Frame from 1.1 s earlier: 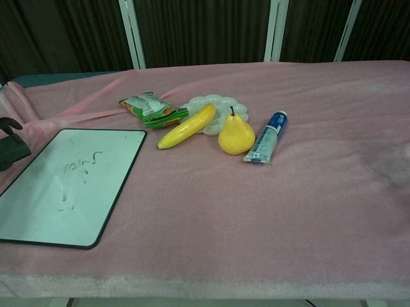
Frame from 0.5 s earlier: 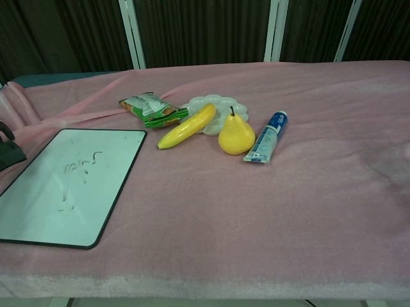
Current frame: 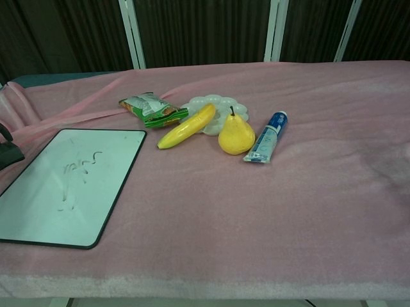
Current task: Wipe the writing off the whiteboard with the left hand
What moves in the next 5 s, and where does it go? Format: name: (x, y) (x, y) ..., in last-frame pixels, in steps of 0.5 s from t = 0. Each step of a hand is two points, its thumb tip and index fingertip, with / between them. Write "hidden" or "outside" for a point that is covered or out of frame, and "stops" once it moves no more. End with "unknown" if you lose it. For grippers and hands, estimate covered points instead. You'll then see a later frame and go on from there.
black whiteboard eraser: (0, 164) (3, 158) (24, 150) (66, 170) (79, 169) (78, 159) (77, 148) (78, 154) (81, 174) (69, 201) (33, 161)
five-fingered robot hand: (0, 175)/(12, 141) (1, 168)/(21, 134) (22, 160)/(51, 124) (68, 180)/(96, 146) (83, 178)/(105, 147) (82, 166)/(100, 138) (80, 155)/(95, 127) (81, 160)/(98, 133) (82, 182)/(106, 152) (65, 211)/(102, 176) (30, 168)/(62, 136)

